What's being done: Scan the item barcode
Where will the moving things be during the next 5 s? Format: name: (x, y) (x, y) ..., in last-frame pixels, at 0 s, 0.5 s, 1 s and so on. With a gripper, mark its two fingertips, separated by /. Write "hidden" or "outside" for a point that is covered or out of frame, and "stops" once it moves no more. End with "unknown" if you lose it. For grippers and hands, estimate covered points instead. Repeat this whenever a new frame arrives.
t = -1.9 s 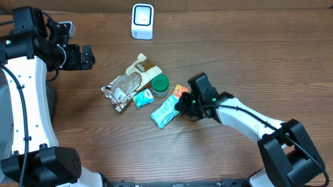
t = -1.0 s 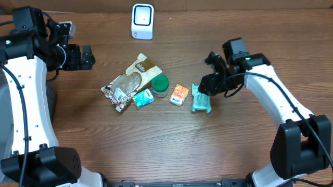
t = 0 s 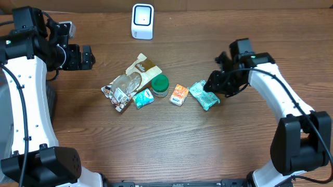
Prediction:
large teal wipes pack: (204, 95) (202, 95) (204, 96) (206, 97) (206, 97) (206, 98) (206, 98) (190, 82) (191, 72) hidden hidden
robot's right gripper: (205, 90)/(211, 91) (200, 108)/(206, 110) (218, 89)/(226, 93) (213, 92)/(222, 98) (206, 101)/(214, 106) (206, 99)/(211, 102) (210, 104)/(210, 104) (197, 88)/(197, 88) (198, 78)/(198, 78) (186, 25)/(186, 25) outside

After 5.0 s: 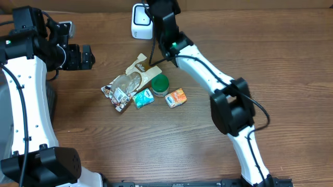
large teal wipes pack: hidden (142, 2) (138, 1) (138, 1) (141, 27) (157, 58) (157, 58) (157, 58) (151, 58) (160, 59) (212, 88)
beige and brown food pouch: (130, 83) (130, 83) (130, 83) (130, 83) (128, 84) (120, 92) (117, 93) stops
robot's right gripper: outside (146, 3)/(146, 3) (143, 2)/(143, 2) (142, 1)/(142, 1) outside (177, 9)/(185, 7) (157, 35)/(166, 38) (157, 53)/(165, 58) (157, 61)/(158, 61) (166, 59)/(166, 59) (211, 66)/(211, 66)

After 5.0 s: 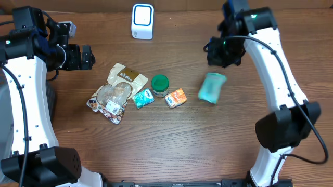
large teal wipes pack: (212, 88) (219, 90) (223, 92) (231, 94) stops
small orange tissue pack: (176, 98) (176, 98) (176, 98) (176, 98) (176, 98) (176, 100) (177, 104) (176, 105) (172, 104) (168, 103) (172, 79)
robot's right gripper: (211, 66)/(211, 66) (220, 87)/(227, 90) (220, 91)/(224, 92) (219, 74)/(225, 75) (178, 74)/(185, 75) (186, 98)/(191, 98) (191, 93)/(196, 92) (183, 104)/(193, 100) (181, 108)/(189, 105) (182, 113)/(182, 113) (178, 75)/(178, 75)

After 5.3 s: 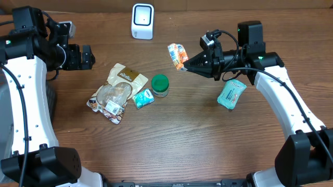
small orange tissue pack: (178, 57) (161, 53) (153, 2) hidden hidden (175, 25) (200, 55) (222, 78) (230, 84) (237, 89) (237, 89)
robot's right gripper: (185, 67)/(185, 68) (171, 75)/(171, 75) outside (152, 10)/(152, 10) (153, 13)/(153, 13) (161, 11)/(161, 11) (216, 62)/(216, 62) (239, 90)/(239, 90) (233, 84)/(244, 88) (163, 64)/(181, 61) (132, 81)/(144, 81)

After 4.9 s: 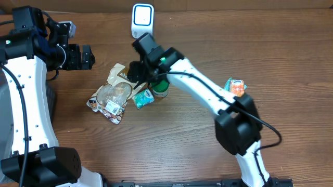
small teal tissue pack: (143, 99) (143, 99) (143, 99) (143, 99) hidden hidden (167, 88) (161, 99) (158, 103) (157, 103) (157, 82)
green-lidded jar: (160, 86) (173, 84) (187, 83) (195, 82) (195, 82) (194, 83) (195, 84) stops
robot's right gripper: (130, 78)/(142, 78) (157, 85)/(169, 85) (155, 78)/(166, 75) (124, 106)/(130, 100) (129, 104)/(137, 98) (146, 72)/(156, 71) (173, 72)/(181, 73) (165, 95)/(173, 96) (166, 94)/(174, 90) (161, 105)/(164, 104) (153, 90)/(153, 90)

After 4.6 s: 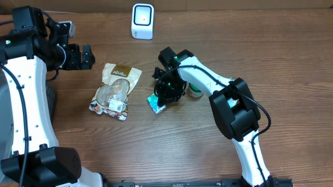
small orange tissue pack: hidden hidden (237, 89) (237, 89) (237, 89) (237, 89) (237, 89) (237, 89) (237, 89) (240, 90) (244, 91)
small teal tissue pack: (157, 103) (157, 76) (158, 49) hidden hidden hidden hidden hidden (206, 25) (216, 59) (225, 92)
robot's right gripper: (161, 105)/(162, 105) (153, 77)/(153, 77) (162, 55)/(162, 55) (165, 63)/(165, 63) (179, 20)/(179, 20) outside (151, 9)/(151, 9) (145, 19)/(145, 19) (212, 34)/(213, 34) (223, 80)/(224, 80) (227, 94)/(236, 97)

